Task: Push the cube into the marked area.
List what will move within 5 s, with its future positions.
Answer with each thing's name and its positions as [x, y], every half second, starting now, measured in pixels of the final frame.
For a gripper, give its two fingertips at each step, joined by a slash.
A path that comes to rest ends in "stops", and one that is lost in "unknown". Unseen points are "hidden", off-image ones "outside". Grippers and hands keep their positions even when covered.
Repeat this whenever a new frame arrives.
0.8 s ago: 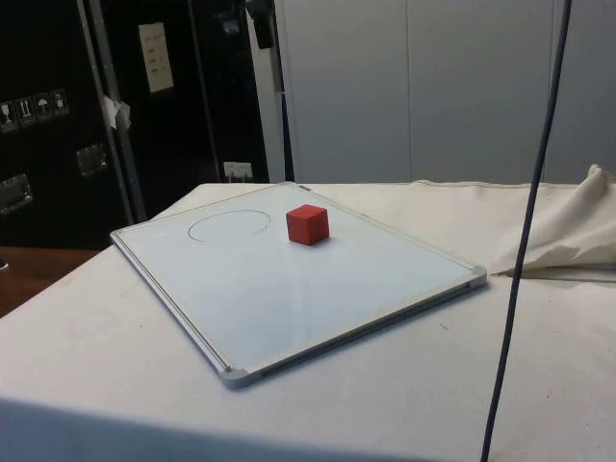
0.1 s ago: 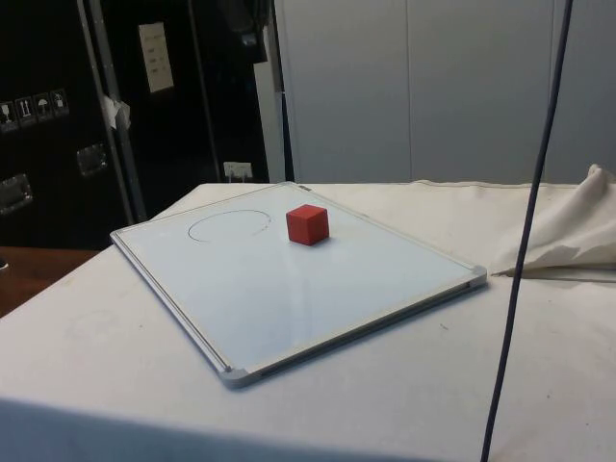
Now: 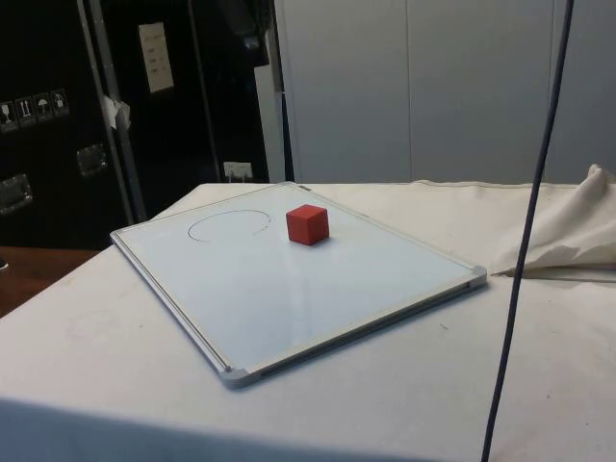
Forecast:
red cube: [307, 224] [307, 224] [307, 224] [307, 224] [307, 224] [307, 224] [305, 224] [304, 221] [289, 220] [270, 219] [252, 219]
black robot gripper: [260, 65]/[263, 64] [283, 90]/[286, 88] [314, 121]/[317, 119] [336, 151]/[338, 149] [334, 182]/[336, 180] [329, 212]/[331, 210] [317, 229]/[319, 226] [319, 233]/[321, 230] [307, 231]/[309, 228] [290, 228]/[292, 225] [273, 225]/[275, 222]

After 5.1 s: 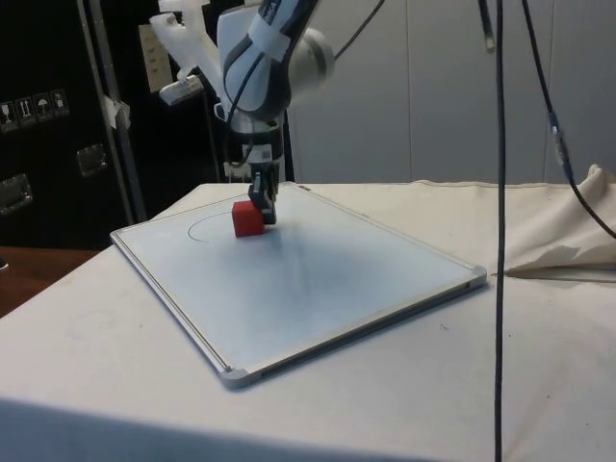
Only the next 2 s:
red cube: [248, 218] [234, 219] [225, 219] stops
black robot gripper: [269, 224]/[271, 221] [259, 224]/[261, 221] [255, 222]/[257, 219] [254, 204]/[257, 202] [238, 191]/[241, 189]

